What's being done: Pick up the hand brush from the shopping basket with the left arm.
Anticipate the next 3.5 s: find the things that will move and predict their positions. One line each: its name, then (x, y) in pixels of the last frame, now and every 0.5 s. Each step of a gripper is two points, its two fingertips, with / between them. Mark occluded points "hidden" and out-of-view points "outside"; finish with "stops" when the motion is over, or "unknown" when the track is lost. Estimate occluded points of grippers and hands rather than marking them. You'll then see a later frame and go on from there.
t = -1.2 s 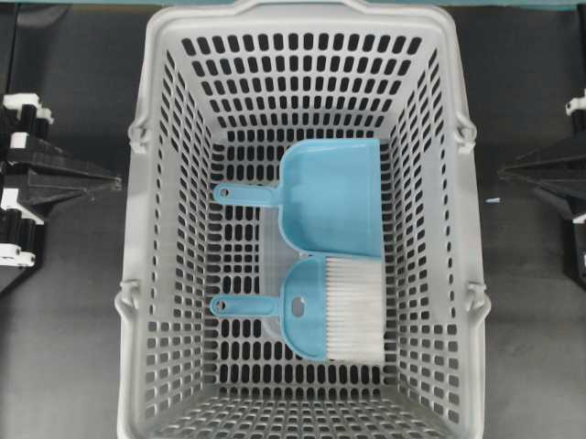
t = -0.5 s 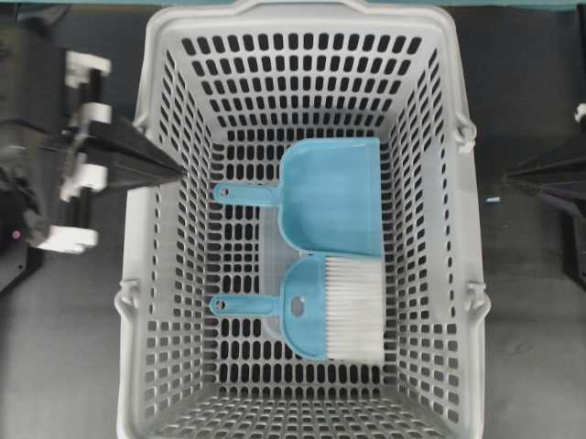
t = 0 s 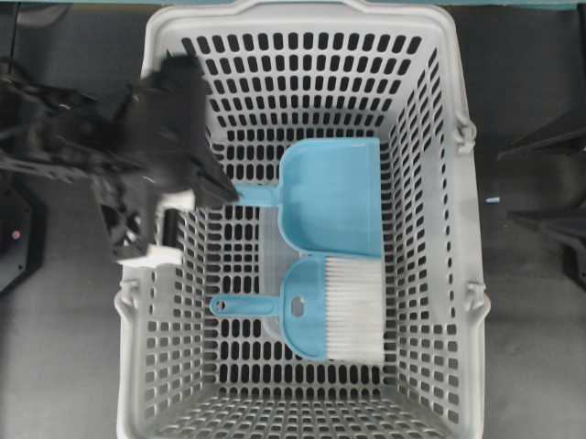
left gripper: (239, 194)/(237, 199) (247, 211)/(244, 258) (250, 233)/(246, 297) (249, 257)/(246, 321) (247, 270)/(244, 327) (246, 279)/(244, 325) (246, 287)/(244, 318) (245, 294)/(244, 313)

